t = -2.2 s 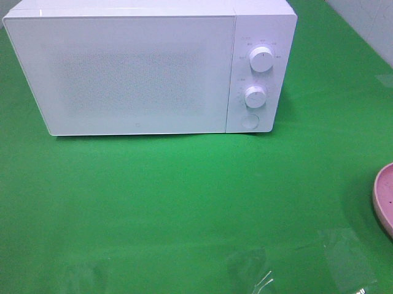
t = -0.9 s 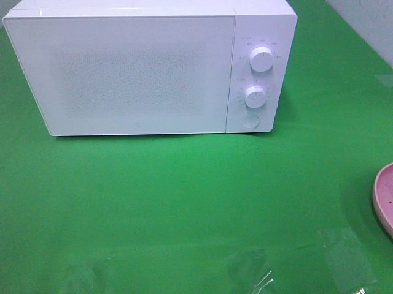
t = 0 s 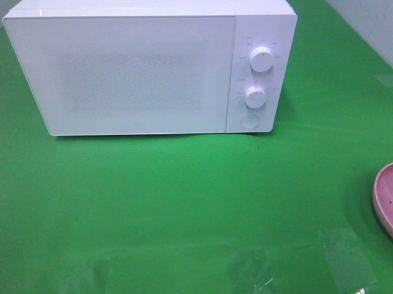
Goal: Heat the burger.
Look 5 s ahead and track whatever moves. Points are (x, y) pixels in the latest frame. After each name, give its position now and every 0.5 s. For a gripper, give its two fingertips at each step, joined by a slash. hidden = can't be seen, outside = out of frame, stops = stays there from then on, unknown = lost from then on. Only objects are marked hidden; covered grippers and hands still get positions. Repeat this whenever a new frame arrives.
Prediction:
black robot gripper: outside outside outside outside (287, 113)/(280, 130) (278, 122)/(274, 135) (277, 125)/(276, 134) (271, 134)/(272, 142) (271, 146)/(272, 153) (268, 145)/(269, 153) (261, 126)/(262, 133)

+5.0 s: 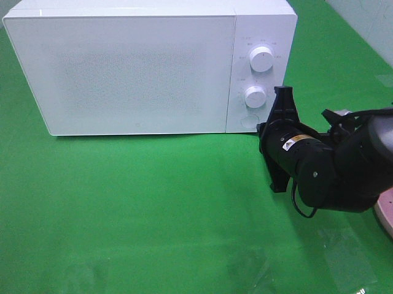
white microwave door: (128, 76) (128, 76) (128, 76) (128, 76) (128, 76) (119, 94) (91, 121) (72, 134) (64, 138) stops
black robot gripper: (261, 126)/(262, 133) (252, 129)/(252, 135) (255, 118)/(256, 125) (251, 120)/(252, 126) (248, 119)/(249, 125) (247, 118)/(248, 124) (247, 118)/(248, 124) (252, 117)/(252, 123) (259, 114)/(259, 121) (255, 127)/(257, 134) (253, 141)/(254, 148)

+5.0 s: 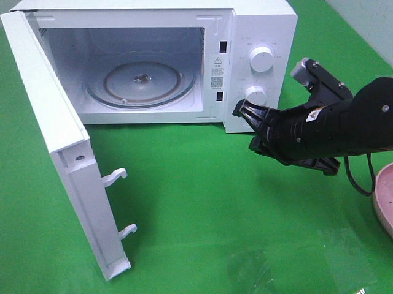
black robot gripper: (253, 141)/(254, 148) (254, 171)/(255, 179) (279, 198)/(282, 208) (315, 196)/(315, 208) (350, 193)/(348, 209) (377, 193)/(373, 211) (370, 200)/(362, 219) (366, 208)/(356, 227) (373, 212)/(364, 229) (383, 213)/(378, 226) (385, 214)/(381, 226)

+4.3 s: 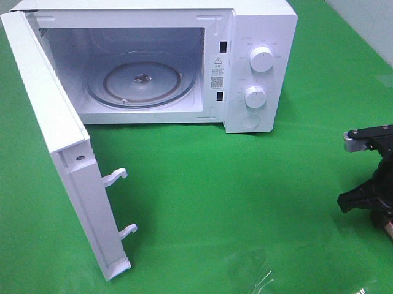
pink plate: (388, 201) hidden hidden hidden hidden (388, 189) (383, 181) (370, 171) (323, 158) (278, 153) (260, 156)
burger: hidden hidden hidden hidden hidden hidden (387, 146) (370, 142) (311, 127) (258, 124) (236, 130)
black robot gripper: (382, 213)/(376, 226) (384, 214)/(380, 226) (386, 214)/(383, 226) (389, 214)/(387, 227) (385, 214)/(383, 227) (388, 215)/(387, 228) (385, 214)/(384, 227) (378, 208)/(377, 221) (340, 195)/(339, 208) (307, 189)/(306, 203) (297, 190)/(295, 203)

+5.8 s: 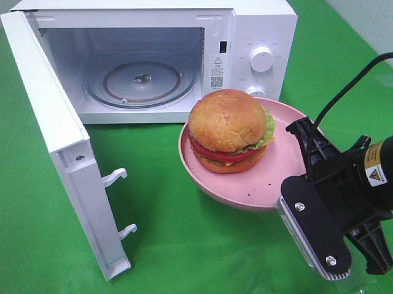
pink plate: (252, 154) (240, 148) (214, 136) (188, 130) (170, 123) (155, 115) (150, 104) (148, 95) (149, 89) (149, 84) (143, 77)
burger: (230, 131) (218, 126) (194, 113) (167, 108) (149, 102) (134, 95) (130, 85) (129, 75) (131, 68) (134, 63) (128, 57)
black robot gripper: (301, 181)/(299, 194) (283, 172)/(282, 184) (250, 157)/(249, 169) (220, 150)/(219, 162) (199, 142)/(198, 154) (179, 133)/(179, 144) (168, 121)/(167, 131) (160, 111)/(159, 121) (155, 103)/(155, 113) (153, 97)/(152, 106) (148, 91)/(148, 100)

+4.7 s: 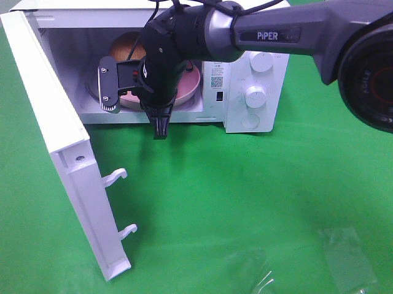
pink plate: (149, 81) (139, 75) (139, 79) stops
burger: (135, 60) (123, 56) (123, 61) (128, 61) stops
black robot gripper: (152, 94)/(151, 104) (146, 89)/(146, 98) (147, 92)/(146, 102) (149, 89)/(149, 105) (156, 90)/(156, 112) (163, 91)/(163, 119) (182, 99)/(181, 130) (219, 116)/(215, 149) (282, 154)/(275, 180) (341, 179)/(330, 204) outside

